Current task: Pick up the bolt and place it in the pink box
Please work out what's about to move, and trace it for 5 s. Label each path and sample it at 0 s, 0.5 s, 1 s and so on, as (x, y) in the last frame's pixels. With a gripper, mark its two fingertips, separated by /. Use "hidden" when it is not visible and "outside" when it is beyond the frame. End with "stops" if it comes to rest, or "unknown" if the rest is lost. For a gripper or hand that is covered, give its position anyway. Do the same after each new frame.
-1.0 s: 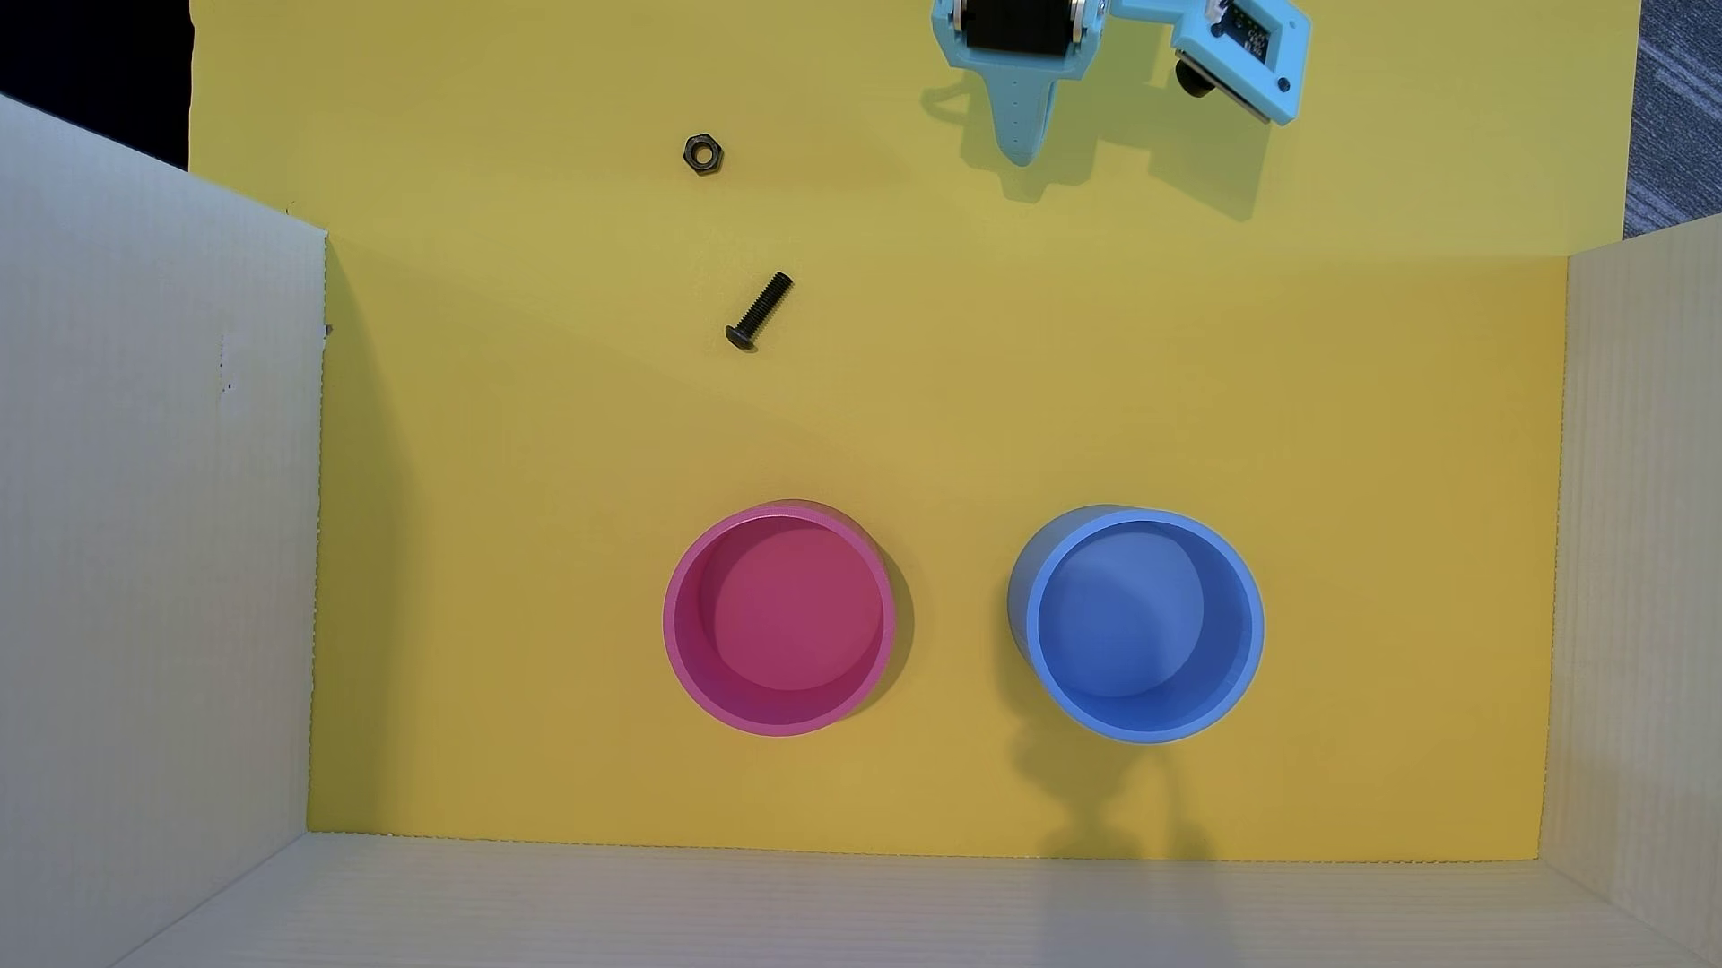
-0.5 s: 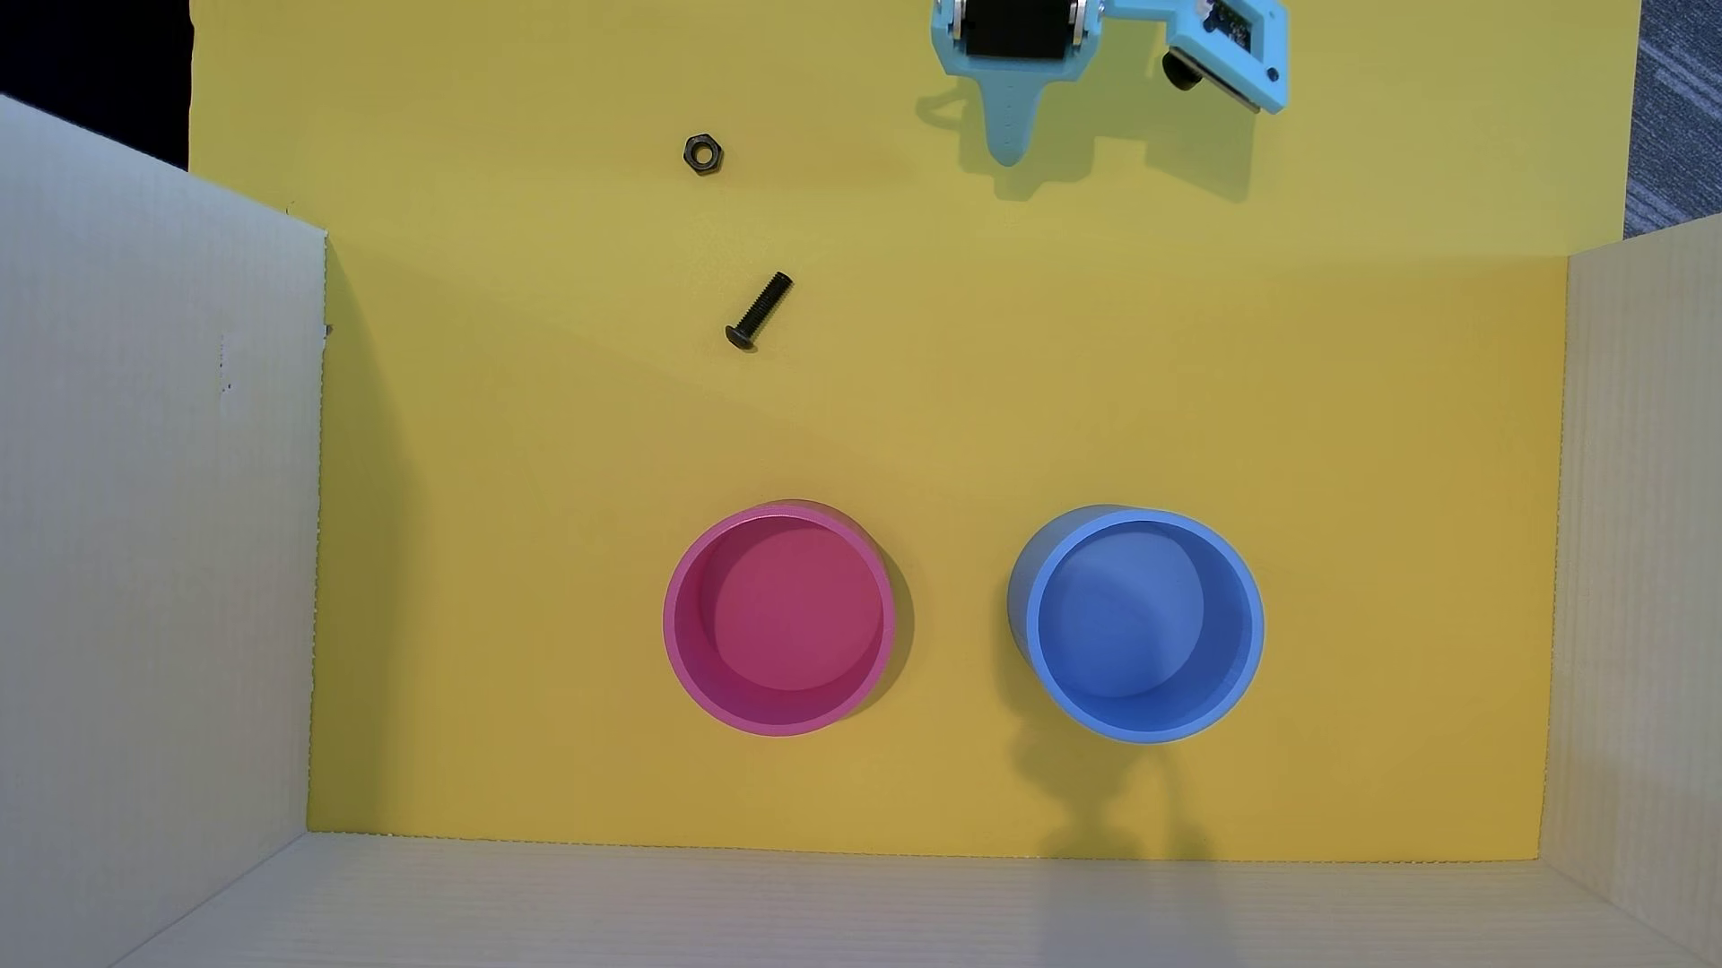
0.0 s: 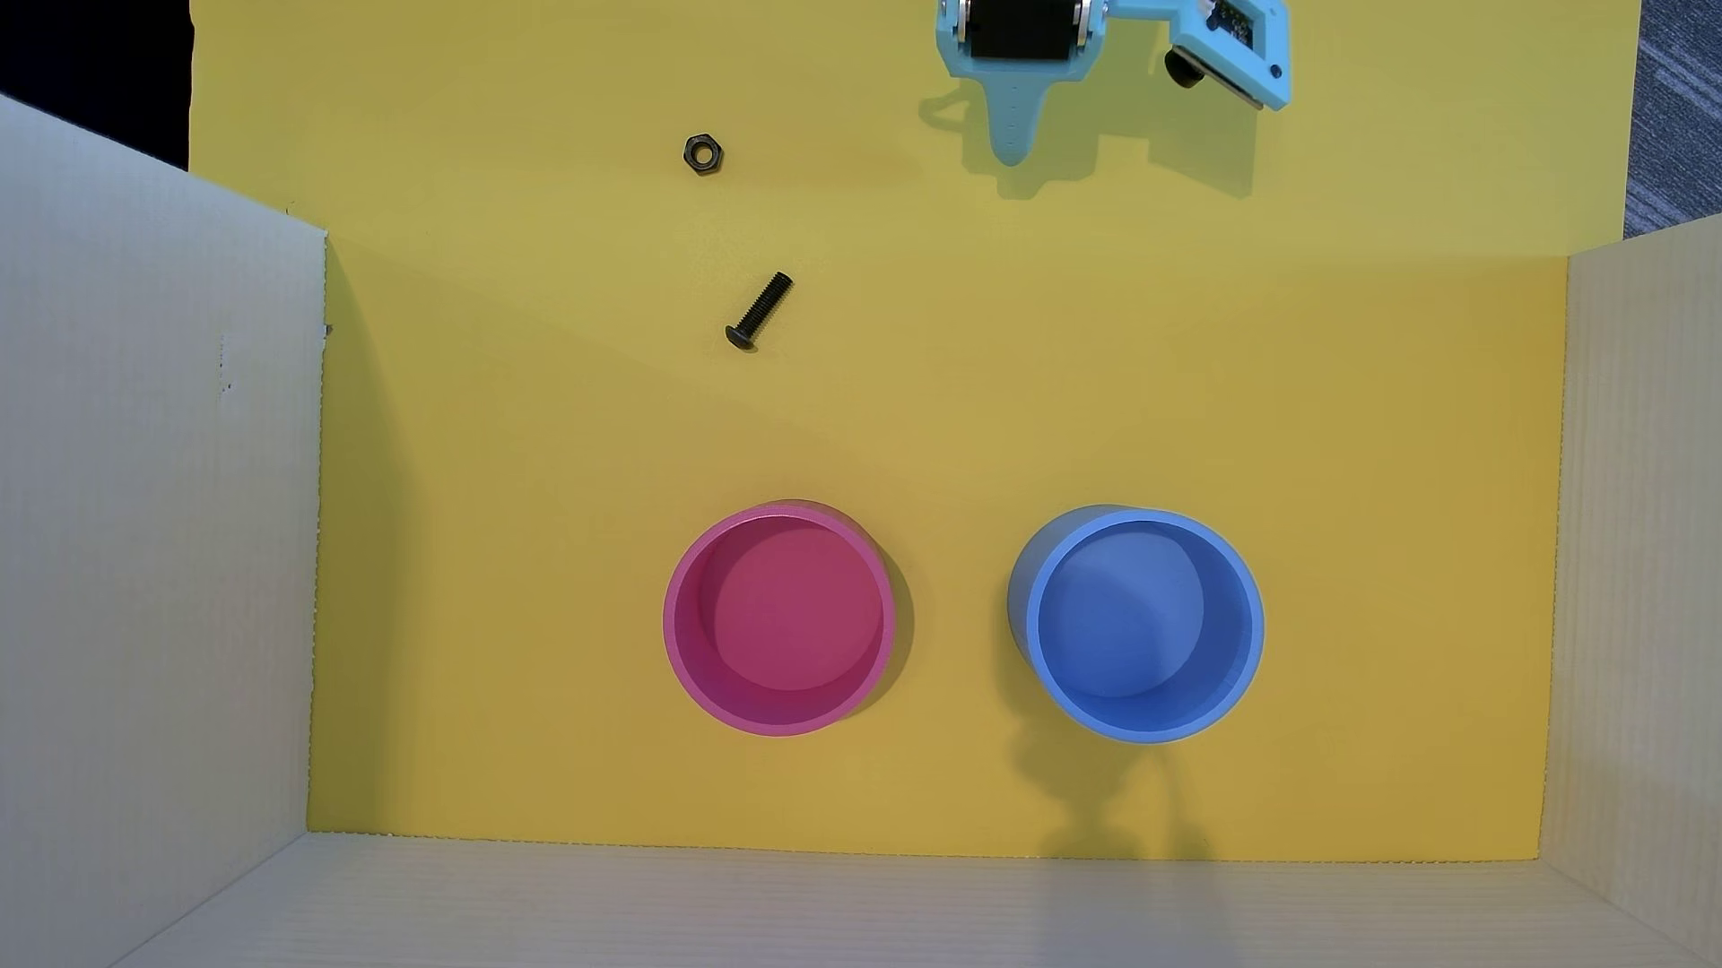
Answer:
gripper: (994, 144)/(994, 144) (991, 147)/(991, 147) (849, 140)/(849, 140) (757, 99)/(756, 99) (672, 133)/(671, 134) (699, 162)/(699, 163) (713, 158)/(713, 159) (691, 208)/(692, 231) (707, 268)/(718, 299) (752, 287)/(768, 317) (761, 269)/(777, 298)

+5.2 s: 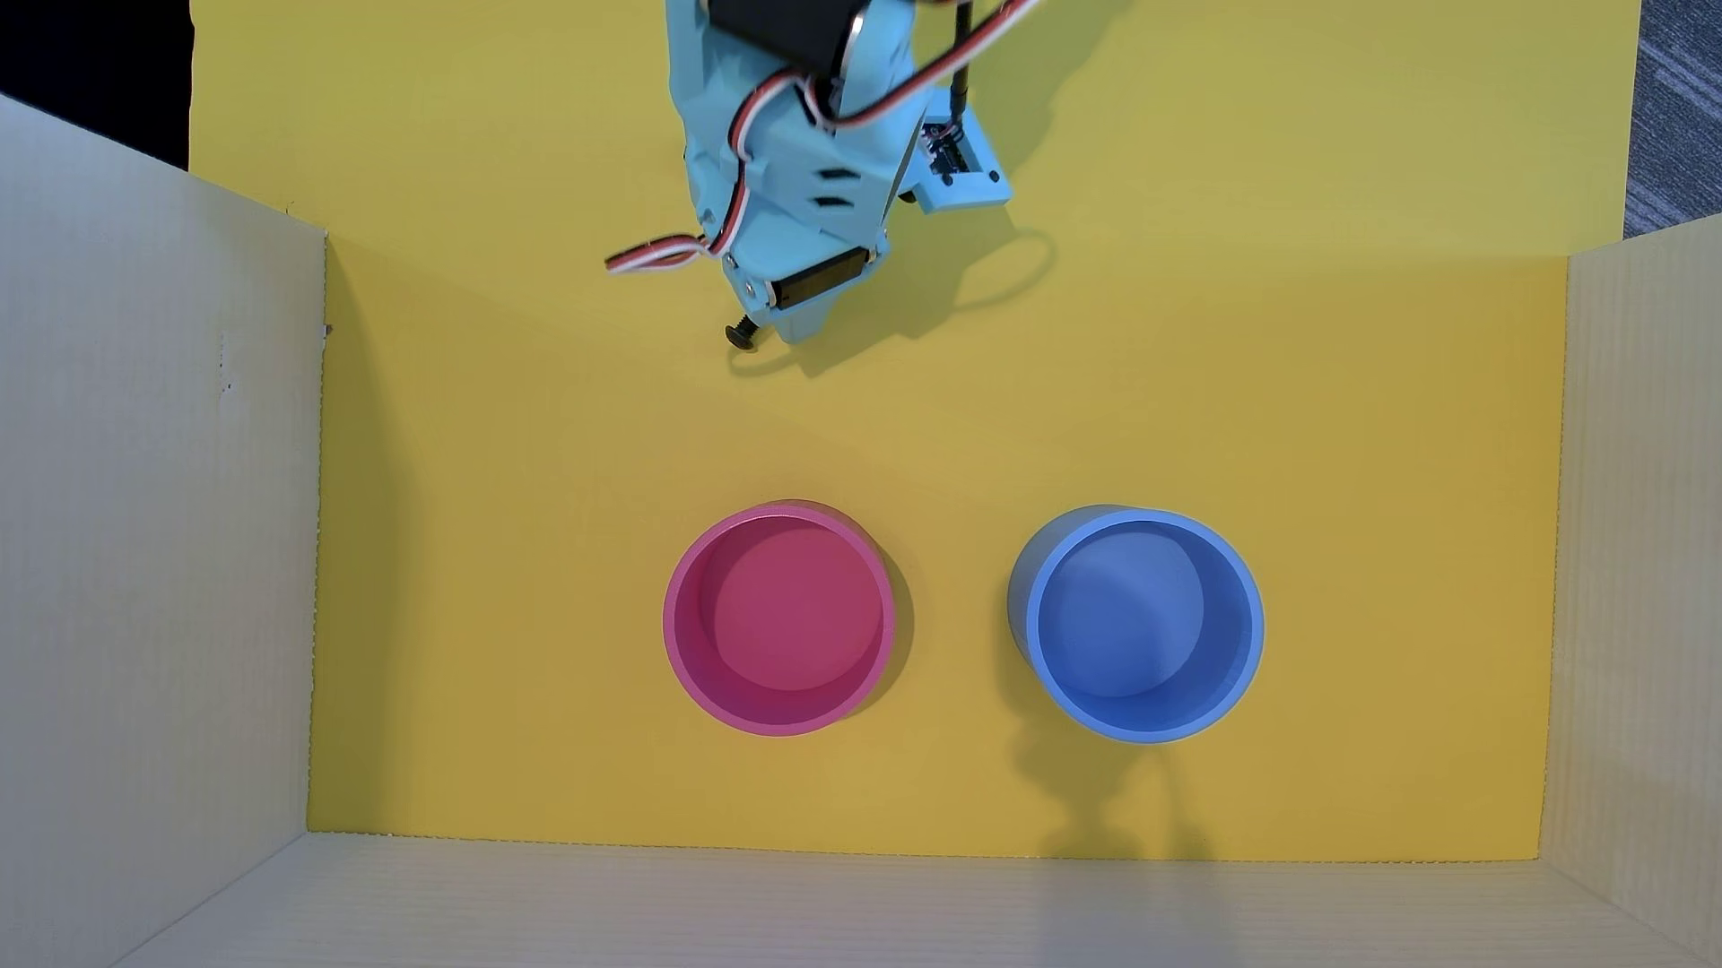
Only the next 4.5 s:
black bolt: (759, 312) (764, 320) hidden (716, 573) hidden hidden hidden (732, 573) stops
gripper: (762, 277)/(777, 305) (739, 291)/(743, 300) (692, 378)/(693, 384) (685, 518)/(684, 525) (739, 647)/(739, 653) (790, 633)/(791, 656) (804, 556)/(804, 559) (931, 312)/(931, 314) (982, 245)/(982, 246) (962, 183)/(961, 184)

